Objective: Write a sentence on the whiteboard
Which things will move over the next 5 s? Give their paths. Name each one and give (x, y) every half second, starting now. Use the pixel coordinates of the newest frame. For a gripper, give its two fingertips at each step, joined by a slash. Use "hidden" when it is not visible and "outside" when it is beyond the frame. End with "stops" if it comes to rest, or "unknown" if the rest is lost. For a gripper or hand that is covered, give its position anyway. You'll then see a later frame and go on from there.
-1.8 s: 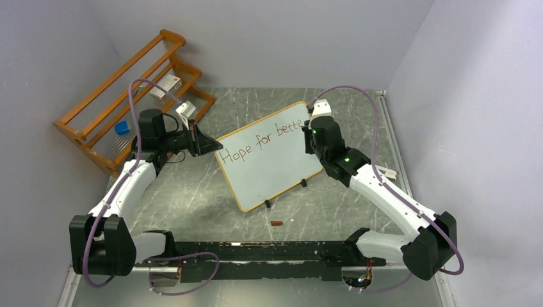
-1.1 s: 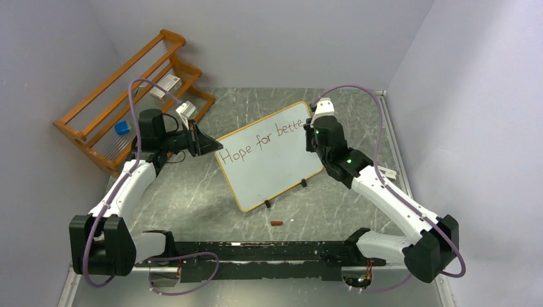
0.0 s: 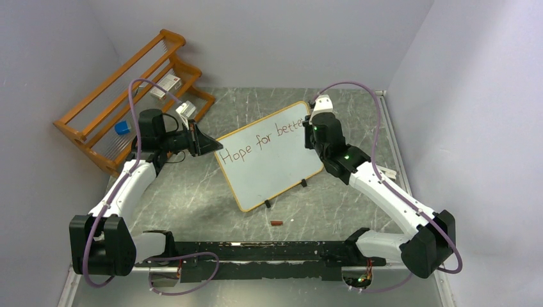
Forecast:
white marker pen: (307, 125) (308, 128) (309, 129) (308, 128) (308, 126) (307, 124) (308, 124) (308, 134) (301, 152) (283, 174) (269, 181)
robot's right gripper: (307, 130)/(309, 130) (309, 135)/(311, 135) (309, 136)/(312, 136) (309, 135)/(311, 135) (308, 131)/(310, 131) (308, 130)/(311, 129) (309, 129)/(312, 129) (311, 133)/(314, 132) (304, 150)/(306, 149) (285, 177)/(287, 175) (270, 185)/(273, 184)

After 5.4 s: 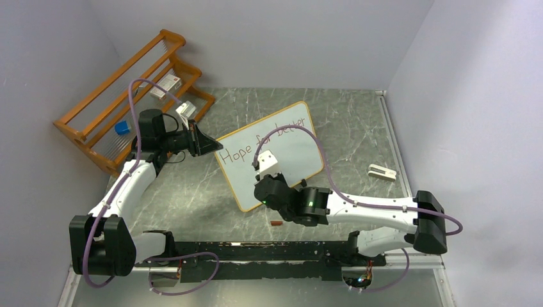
white marker pen: (260, 183) (257, 184) (254, 183) (253, 181) (251, 182) (249, 183) (250, 184) (251, 182) (253, 177) (251, 172) (250, 172)
robot's right gripper: (265, 183)/(267, 181) (264, 182)/(266, 181) (262, 182)/(265, 181) (260, 180)/(262, 179) (257, 181)/(259, 180) (256, 184)/(258, 182) (260, 186)/(262, 184) (260, 182)/(262, 181) (258, 175)/(261, 173) stops

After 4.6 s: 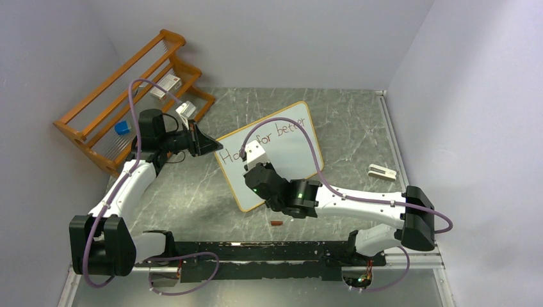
robot's right gripper: (255, 170)/(258, 168) (257, 172)/(259, 171) (258, 176)/(260, 174) (260, 179)/(263, 178) (263, 182)/(265, 181) (265, 182)/(268, 181) (267, 178)/(269, 177) stops

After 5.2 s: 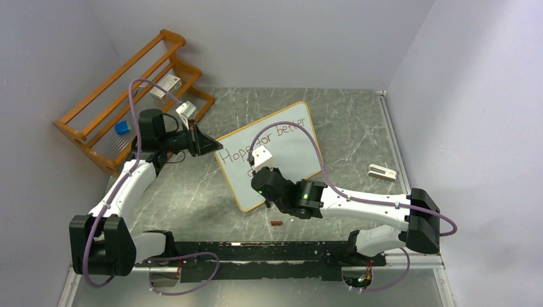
robot's right gripper: (263, 179)/(266, 178) (266, 181)/(268, 179) (268, 179)/(270, 178) (267, 175)/(269, 174) (267, 175)/(269, 173) (268, 177)/(270, 176) (270, 179)/(273, 177) (272, 177)/(274, 176) stops

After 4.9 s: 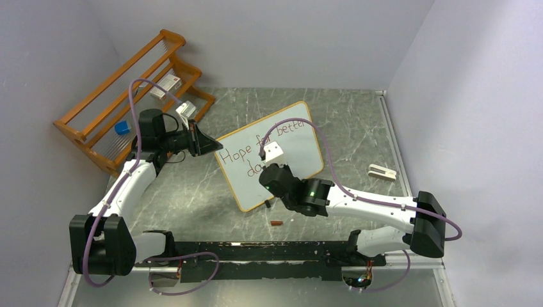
white marker pen: (265, 170) (268, 168) (269, 167) (269, 168) (268, 168) (265, 173) (266, 173) (275, 165) (276, 161) stops
robot's right gripper: (274, 175)/(276, 174) (277, 174)/(279, 173) (276, 169)/(278, 168) (276, 170)/(278, 168) (275, 174)/(277, 173) (273, 182)/(275, 181) (273, 184)/(275, 183) (281, 171)/(284, 170) (281, 166)/(284, 165) stops

